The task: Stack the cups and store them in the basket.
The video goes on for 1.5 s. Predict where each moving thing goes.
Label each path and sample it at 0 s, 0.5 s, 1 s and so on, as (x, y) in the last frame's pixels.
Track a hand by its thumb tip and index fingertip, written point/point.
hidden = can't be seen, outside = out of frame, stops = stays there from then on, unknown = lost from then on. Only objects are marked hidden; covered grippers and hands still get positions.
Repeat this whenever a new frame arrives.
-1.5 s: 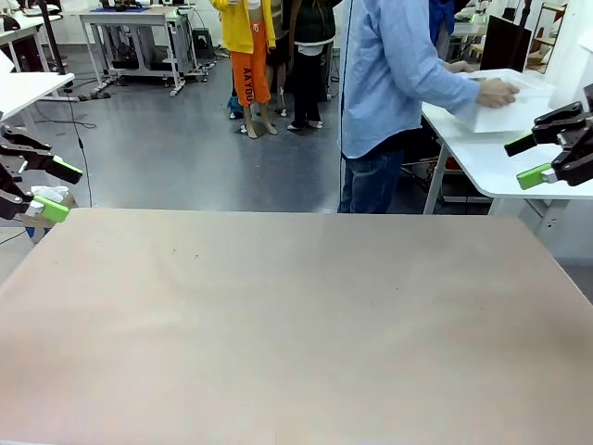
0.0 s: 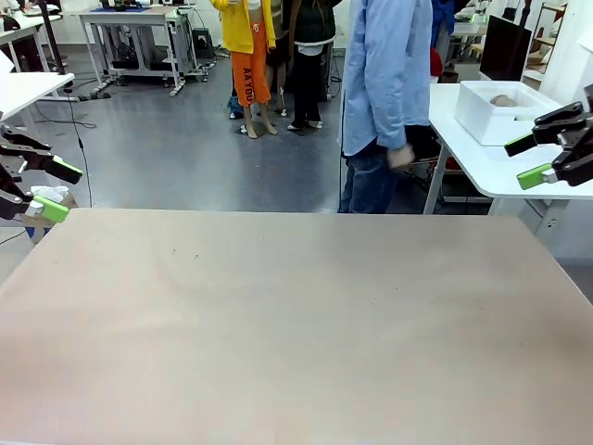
hand on the right: (412, 159)/(408, 166) (395, 163)/(390, 170) (374, 166)/(370, 173) (391, 171)/(386, 177)

